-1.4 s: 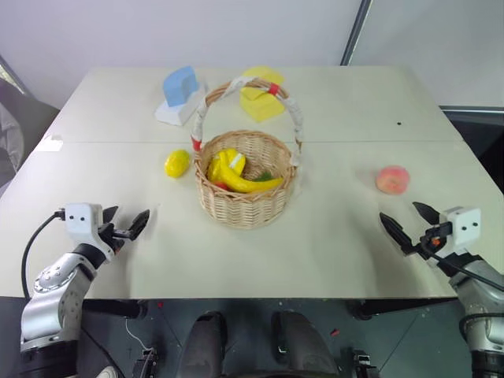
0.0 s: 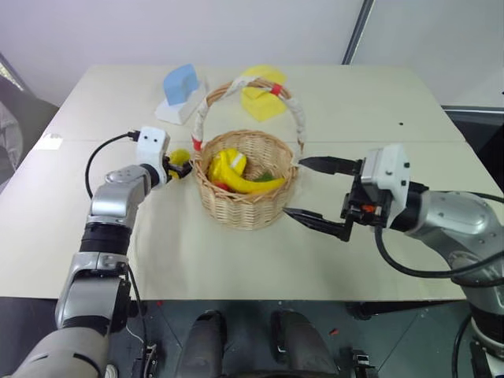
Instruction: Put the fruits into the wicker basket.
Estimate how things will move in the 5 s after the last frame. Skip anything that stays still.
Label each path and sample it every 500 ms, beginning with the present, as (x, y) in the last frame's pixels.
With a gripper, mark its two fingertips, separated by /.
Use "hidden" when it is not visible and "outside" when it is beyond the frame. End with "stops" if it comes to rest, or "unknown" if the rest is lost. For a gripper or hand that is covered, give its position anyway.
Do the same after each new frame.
yellow lemon: (177, 163) (173, 158) (217, 149) (272, 166) (262, 167) hidden hidden (255, 165) (257, 166) (349, 151) (407, 142)
pink peach: hidden hidden hidden (394, 180) (384, 178) (323, 165) (261, 153) (267, 164) (273, 167) (350, 144) (412, 140)
wicker basket: (248, 156) (248, 156) (248, 156) (248, 156) (248, 156) (248, 156) (248, 156) (248, 156) (251, 153) (342, 129) (409, 118)
left gripper: (168, 157)/(193, 163) (166, 150)/(191, 162) (210, 138)/(233, 157) (257, 145)/(278, 176) (260, 156)/(278, 193) (228, 156)/(248, 189) (196, 157)/(218, 185) (206, 154)/(228, 184) (214, 155)/(236, 185) (223, 154)/(244, 185) (225, 157)/(246, 185)
right gripper: (282, 209)/(298, 161) (286, 202)/(303, 157) (295, 196)/(313, 154) (353, 178)/(380, 153) (370, 171)/(395, 161) (308, 165)/(332, 150) (246, 159)/(269, 138) (275, 160)/(302, 138) (291, 149)/(311, 140) (371, 144)/(384, 134) (433, 141)/(455, 133)

